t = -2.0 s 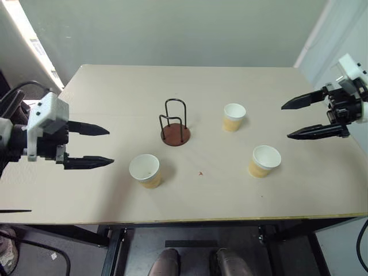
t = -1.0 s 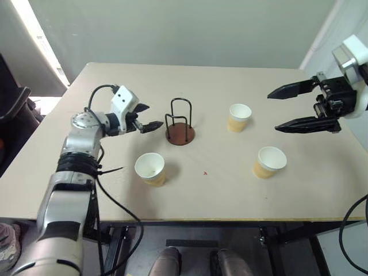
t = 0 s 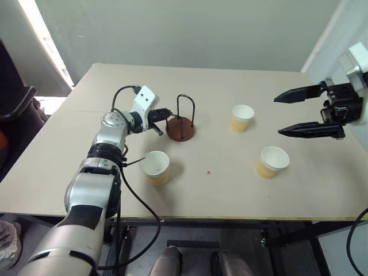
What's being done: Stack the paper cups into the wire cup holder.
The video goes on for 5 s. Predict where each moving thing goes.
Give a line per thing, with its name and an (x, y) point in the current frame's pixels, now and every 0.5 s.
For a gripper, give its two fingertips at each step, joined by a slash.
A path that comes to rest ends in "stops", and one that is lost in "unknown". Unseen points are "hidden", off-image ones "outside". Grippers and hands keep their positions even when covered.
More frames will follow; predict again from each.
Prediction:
wire cup holder with wooden base: (181, 121) (212, 146) (220, 165) (217, 168) (217, 168) (217, 168) (213, 167) (212, 168) (208, 169) stops
yellow and white paper cup: (273, 162) (275, 163) (275, 163) (275, 163) (275, 163) (275, 163) (270, 162) (270, 156) (231, 123) (217, 141) (214, 151)
yellow and white paper cup: (155, 168) (157, 169) (158, 169) (158, 169) (158, 169) (158, 169) (154, 170) (152, 170) (147, 172) stops
left gripper: (171, 112)/(172, 114) (204, 129)/(204, 131) (214, 144)/(214, 154) (207, 139)/(209, 164) (200, 129)/(201, 155) (174, 112)/(174, 143) (161, 133)/(164, 167) (136, 125)/(144, 158) (136, 128)/(145, 158) (143, 126)/(152, 156) (151, 120)/(162, 148)
right gripper: (274, 101)/(278, 131) (272, 115)/(279, 146) (270, 123)/(277, 154) (270, 132)/(277, 162) (274, 137)/(278, 164) (277, 159)/(282, 185) (267, 163)/(268, 181) (273, 161)/(270, 165) (240, 128)/(235, 139) (228, 135)/(222, 147) (231, 126)/(226, 138)

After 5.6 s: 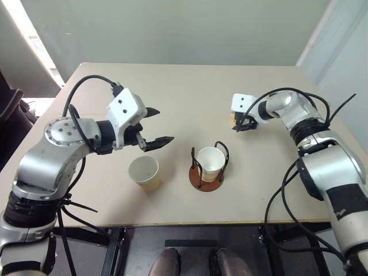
yellow and white paper cup: (210, 164) (210, 164) (209, 163) (209, 163) (208, 163) (205, 164) (205, 164) (208, 163) (208, 162) (202, 163) (203, 164)
yellow and white paper cup: (240, 115) (240, 114) (240, 113) (241, 114) (231, 122) (205, 143) (210, 139) (213, 141) (211, 148) (202, 159) (203, 160)
left gripper: (160, 112)/(174, 137) (161, 113)/(175, 139) (160, 115)/(174, 141) (157, 118)/(172, 144) (157, 122)/(170, 148) (160, 133)/(169, 162) (161, 135)/(169, 164) (160, 135)/(169, 164) (160, 135)/(169, 163) (129, 122)/(140, 150) (140, 143)/(143, 165)
right gripper: (235, 116)/(232, 128) (238, 114)/(237, 125) (239, 112)/(240, 121) (235, 114)/(234, 121) (230, 123)/(229, 128) (219, 141)/(216, 151) (220, 139)/(218, 147) (222, 143)/(220, 150) (218, 151)/(223, 157) (210, 101)/(219, 135) (190, 84)/(189, 121)

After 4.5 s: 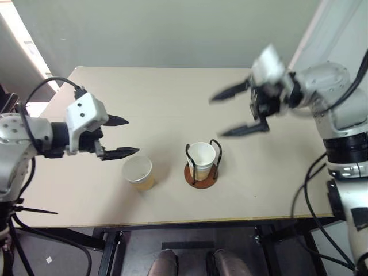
wire cup holder with wooden base: (202, 166) (204, 167) (204, 167) (205, 167) (208, 167) (211, 168) (213, 167) (215, 168) (212, 168) stops
yellow and white paper cup: (202, 163) (203, 164) (203, 164) (205, 164) (207, 164) (211, 165) (214, 164) (217, 165) (212, 165) (209, 164) (209, 163)
yellow and white paper cup: (202, 159) (203, 160) (203, 160) (205, 160) (208, 160) (212, 161) (214, 161) (218, 162) (213, 161) (209, 160) (210, 159)
yellow and white paper cup: (139, 172) (139, 172) (139, 172) (157, 161) (187, 142) (205, 139) (212, 147) (214, 147) (213, 157) (209, 155) (210, 155)
left gripper: (129, 122)/(140, 150) (140, 143)/(143, 165) (144, 153)/(146, 164) (163, 144)/(165, 149) (194, 124)/(196, 130) (213, 120)/(214, 129) (223, 127)/(217, 142) (226, 106)/(220, 135) (205, 98)/(203, 128) (142, 122)/(145, 149) (112, 141)/(118, 166)
right gripper: (210, 101)/(219, 135) (190, 84)/(189, 121) (190, 97)/(188, 132) (212, 102)/(212, 136) (247, 108)/(250, 142) (261, 112)/(263, 145) (260, 119)/(261, 151) (256, 118)/(256, 149) (254, 119)/(256, 150) (261, 117)/(265, 144) (272, 112)/(276, 135)

